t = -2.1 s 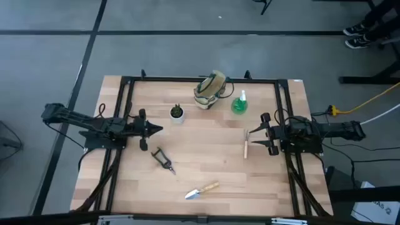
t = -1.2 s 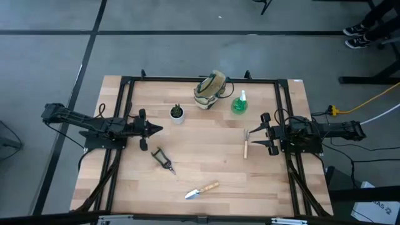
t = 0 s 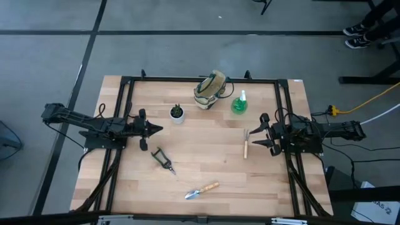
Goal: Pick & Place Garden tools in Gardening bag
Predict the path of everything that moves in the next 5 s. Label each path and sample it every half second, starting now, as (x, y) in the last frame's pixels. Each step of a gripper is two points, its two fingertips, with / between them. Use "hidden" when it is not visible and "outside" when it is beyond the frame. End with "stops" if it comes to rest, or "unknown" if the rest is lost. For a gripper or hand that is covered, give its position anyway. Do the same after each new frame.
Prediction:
small hand rake with wooden handle: (246, 144) (246, 144) (246, 144) (246, 144) (246, 144) (246, 144) (247, 144) (248, 145) (248, 145) (245, 145) (235, 145)
robot's right gripper: (252, 142)/(250, 134) (253, 142)/(250, 134) (240, 143)/(239, 136) (236, 153)/(238, 151) (247, 152)/(252, 150) (245, 146)/(251, 144) (244, 145)/(249, 142) (244, 146)/(249, 142) (246, 144)/(247, 142) (244, 145)/(245, 144) (230, 147)/(231, 145)

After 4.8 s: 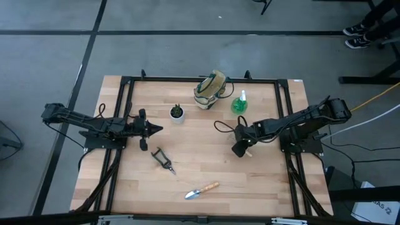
small hand rake with wooden handle: (240, 146) (228, 145) (223, 139) (218, 134) (211, 126) (206, 111) (207, 93) (209, 80) (208, 76) stops
robot's right gripper: (237, 147)/(238, 145) (222, 145)/(223, 144) (220, 141)/(221, 140) (215, 136)/(215, 134) (207, 125)/(208, 123) (202, 110)/(203, 108) (204, 93)/(204, 91) (203, 79)/(204, 78) (204, 75)/(205, 74) (207, 72)/(208, 71) (207, 72)/(209, 69)

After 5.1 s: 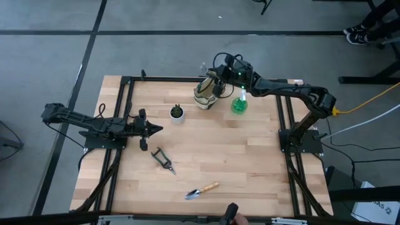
robot's right gripper: (207, 73)/(208, 69) (206, 72)/(209, 66) (207, 89)/(209, 83) (213, 128)/(214, 122) (218, 135)/(218, 128) (224, 128)/(225, 122) (234, 110)/(238, 107) (239, 101)/(243, 98) (245, 96)/(250, 94) (242, 96)/(247, 94) (242, 99)/(247, 96)

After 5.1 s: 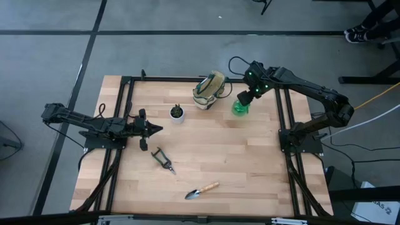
green spray bottle: (241, 105) (242, 106) (243, 106) (243, 106) (242, 106) (241, 97) (240, 91) (229, 100) (218, 91) (214, 88) (213, 88)
robot's right gripper: (243, 100)/(248, 97) (245, 101)/(249, 97) (246, 100)/(247, 98) (247, 99)/(247, 98) (247, 99)/(248, 98) (248, 90)/(248, 89) (248, 85)/(249, 84) (239, 94)/(240, 93) (229, 84)/(229, 83) (224, 78)/(225, 77) (220, 81)/(221, 80)

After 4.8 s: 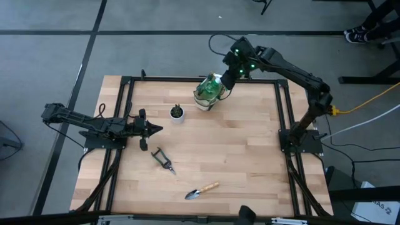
robot's right gripper: (221, 79)/(222, 78) (219, 81)/(221, 79) (216, 80)/(219, 77) (211, 85)/(212, 81) (204, 101)/(206, 98) (200, 99)/(203, 95) (207, 115)/(208, 110) (215, 132)/(216, 126) (219, 157)/(219, 151) (217, 167)/(216, 161) (214, 169)/(212, 161)

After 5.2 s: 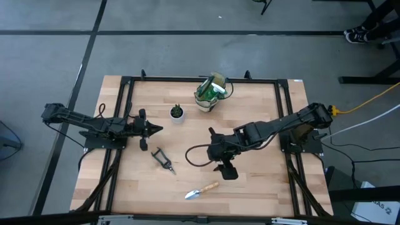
robot's right gripper: (214, 170)/(212, 160) (213, 187)/(208, 176) (218, 200)/(212, 188) (211, 197)/(207, 186) (209, 199)/(206, 188) (208, 196)/(206, 186) (210, 191)/(207, 181) (210, 192)/(208, 183) (210, 191)/(209, 186) (211, 192)/(211, 190) (209, 194)/(209, 192)

